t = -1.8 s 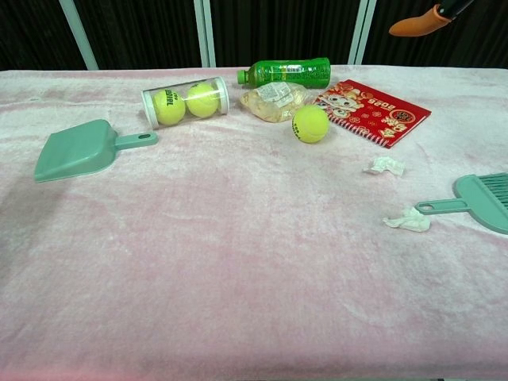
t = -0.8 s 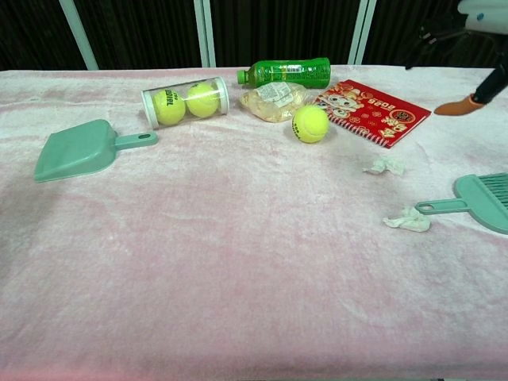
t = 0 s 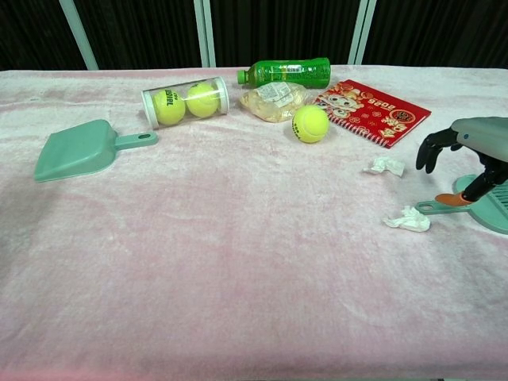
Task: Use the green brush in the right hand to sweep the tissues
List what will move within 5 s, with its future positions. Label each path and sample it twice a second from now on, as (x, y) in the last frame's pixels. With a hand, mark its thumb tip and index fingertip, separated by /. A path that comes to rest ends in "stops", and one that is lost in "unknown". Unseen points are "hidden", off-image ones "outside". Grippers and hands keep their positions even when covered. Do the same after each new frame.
green hand brush: (491, 203) (491, 203) (491, 203) (491, 204) (490, 204) (488, 200) (485, 200) (461, 210) (417, 203) (385, 158) (375, 115)
crumpled white tissue: (409, 221) (409, 221) (409, 221) (409, 221) (409, 221) (409, 221) (409, 221) (409, 221) (406, 221) (376, 220) (347, 220)
five-fingered robot hand: (436, 198)/(419, 168) (444, 206)/(428, 180) (445, 212)/(433, 191) (444, 214)/(435, 197) (442, 214)/(435, 201) (440, 206)/(433, 193) (439, 198)/(434, 186) (420, 193)/(415, 182) (384, 169)/(382, 162) (376, 108)/(365, 116) (381, 55)/(363, 74)

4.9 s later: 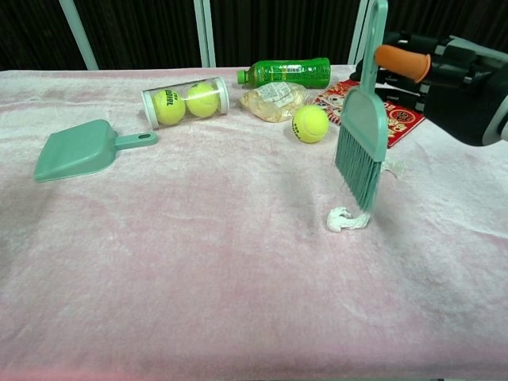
green hand brush: (363, 118) (422, 101) (409, 125) (398, 153) (366, 158) (335, 141) (347, 142) (358, 180) (336, 197) (286, 162) (295, 117)
crumpled white tissue: (347, 220) (347, 220) (347, 220) (347, 220) (347, 220) (347, 220) (347, 220) (346, 221) (343, 224) (302, 228) (301, 237)
crumpled white tissue: (386, 166) (386, 166) (386, 166) (384, 166) (358, 175) (325, 186) (313, 188) (312, 188) (310, 187) (288, 189) (279, 172)
five-fingered robot hand: (376, 53)/(354, 77) (402, 62)/(398, 62) (383, 94)/(379, 86) (367, 128)/(363, 120) (340, 125)/(334, 124) (320, 93)/(311, 102) (326, 100)/(317, 105) (324, 153)/(319, 145) (299, 164)/(296, 156) (273, 107)/(266, 118) (290, 55)/(278, 75)

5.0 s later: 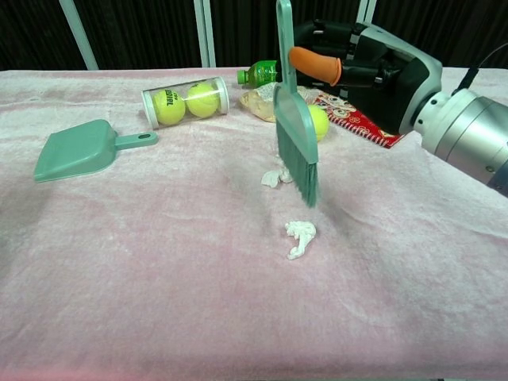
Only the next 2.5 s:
green hand brush: (295, 117) (388, 138) (427, 169) (420, 191) (412, 195) (410, 197)
five-fingered robot hand: (290, 55)/(278, 75) (351, 120)/(345, 110) (380, 170)/(373, 158) (371, 192)/(366, 181) (372, 194)/(360, 170) (382, 190)/(360, 148)

